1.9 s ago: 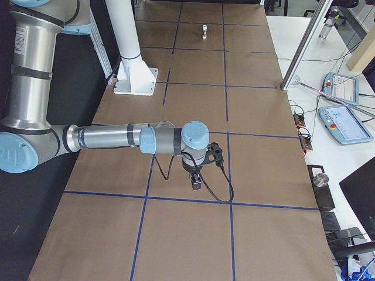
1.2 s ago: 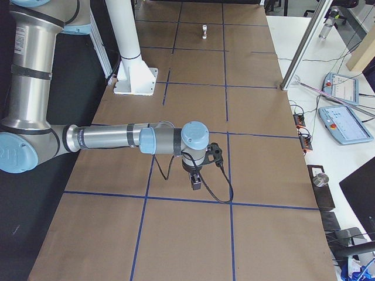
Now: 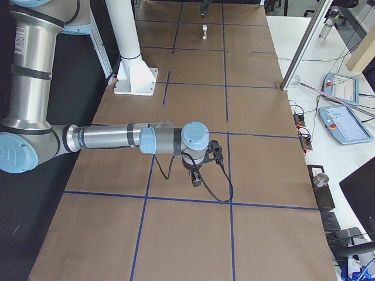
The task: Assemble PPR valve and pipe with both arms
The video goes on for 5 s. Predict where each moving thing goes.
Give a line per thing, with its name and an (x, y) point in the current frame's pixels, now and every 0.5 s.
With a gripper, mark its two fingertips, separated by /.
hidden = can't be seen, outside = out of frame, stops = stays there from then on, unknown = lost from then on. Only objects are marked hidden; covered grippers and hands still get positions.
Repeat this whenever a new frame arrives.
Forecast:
white PPR valve with brass middle: (204, 32) (204, 32) (204, 32) (204, 32) (204, 32) (205, 33) (206, 34) (203, 41) (196, 55) (196, 64) (197, 72)
robot's left gripper: (205, 16)/(202, 20) (205, 24)/(201, 29) (204, 26)/(200, 31) (206, 28)/(202, 32) (205, 29)/(203, 32) (205, 29)/(203, 31) (206, 29)/(204, 30) (205, 39)/(204, 41) (195, 54)/(195, 56) (193, 61)/(193, 64) (197, 69)/(198, 72)

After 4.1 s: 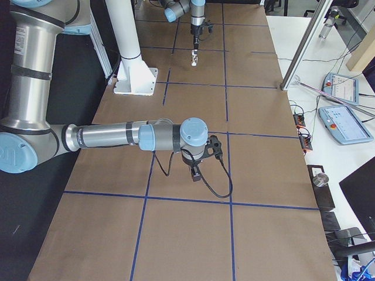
white PPR valve with brass middle: (195, 58) (196, 66) (197, 74) (199, 76) (200, 78) stops
robot's left gripper: (193, 56)/(193, 58) (194, 63)/(195, 66) (197, 70)/(198, 73) (199, 72)/(200, 75) (200, 73)/(200, 77) (199, 75)/(199, 78) (199, 75)/(199, 78) (199, 74)/(199, 78) (199, 72)/(199, 77) (197, 65)/(198, 70) (196, 58)/(197, 63)
robot's right gripper: (189, 157)/(194, 176) (188, 157)/(194, 177) (187, 158)/(193, 177) (187, 157)/(193, 177) (187, 157)/(193, 177) (187, 157)/(193, 176) (187, 157)/(193, 176) (187, 157)/(192, 176) (186, 156)/(191, 175) (187, 154)/(191, 172) (193, 152)/(196, 169)

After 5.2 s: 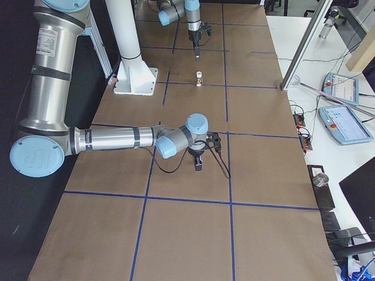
small chrome pipe fitting: (199, 160) (199, 160) (199, 160) (199, 152) (200, 143) (201, 113) (201, 81) (201, 65) (200, 67) stops
robot's right gripper: (195, 152)/(198, 168) (197, 151)/(201, 167) (195, 152)/(199, 167) (196, 158)/(197, 164) (198, 145)/(199, 150) (196, 98)/(196, 103) (198, 68)/(197, 72) (200, 64)/(199, 67) (199, 66)/(197, 69) stops

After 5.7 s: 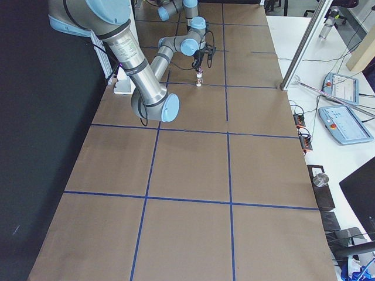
robot's left gripper: (194, 51)/(195, 56) (194, 51)/(195, 56) (194, 51)/(195, 56) (194, 51)/(195, 56) (195, 47)/(194, 52) (200, 30)/(199, 36) (206, 13)/(203, 18) outside/(206, 3) outside outside outside
robot's right gripper: (199, 68)/(197, 71) (199, 69)/(197, 72) (201, 65)/(196, 73) (201, 63)/(196, 74) (200, 80)/(195, 91) (203, 108)/(201, 121) (204, 139)/(206, 155) (200, 172)/(203, 192) (193, 181)/(197, 202) (193, 178)/(198, 198) (195, 174)/(201, 194)

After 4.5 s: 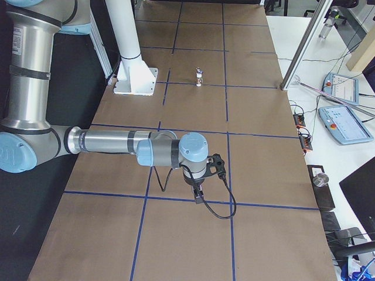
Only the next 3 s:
robot's right gripper: (193, 179)/(198, 199) (195, 174)/(201, 194) (194, 175)/(199, 195) (196, 174)/(202, 193) (196, 172)/(202, 191) (196, 171)/(202, 191) (194, 169)/(199, 189)

